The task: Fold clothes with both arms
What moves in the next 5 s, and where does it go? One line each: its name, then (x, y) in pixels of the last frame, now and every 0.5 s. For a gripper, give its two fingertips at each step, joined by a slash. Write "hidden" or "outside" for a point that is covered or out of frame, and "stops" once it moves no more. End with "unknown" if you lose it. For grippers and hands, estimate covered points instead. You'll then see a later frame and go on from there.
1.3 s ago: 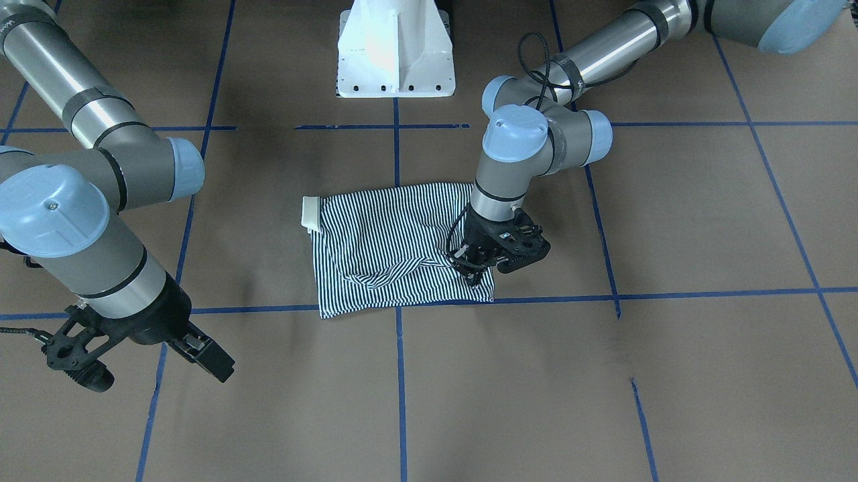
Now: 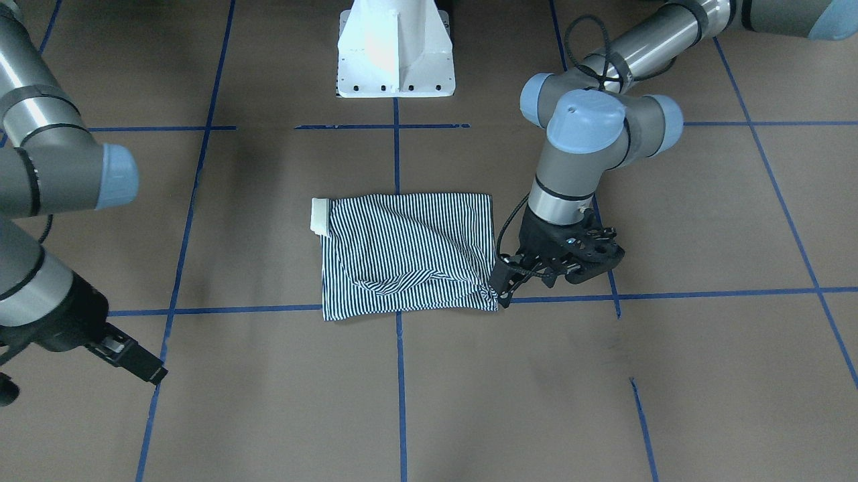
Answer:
robot's left gripper: (545, 286)/(504, 304) (680, 246)/(626, 252) outside/(803, 199) outside/(852, 159) outside/(853, 169) outside outside outside outside stops
robot's right gripper: (162, 378)/(120, 352) outside outside outside outside outside outside outside outside stops

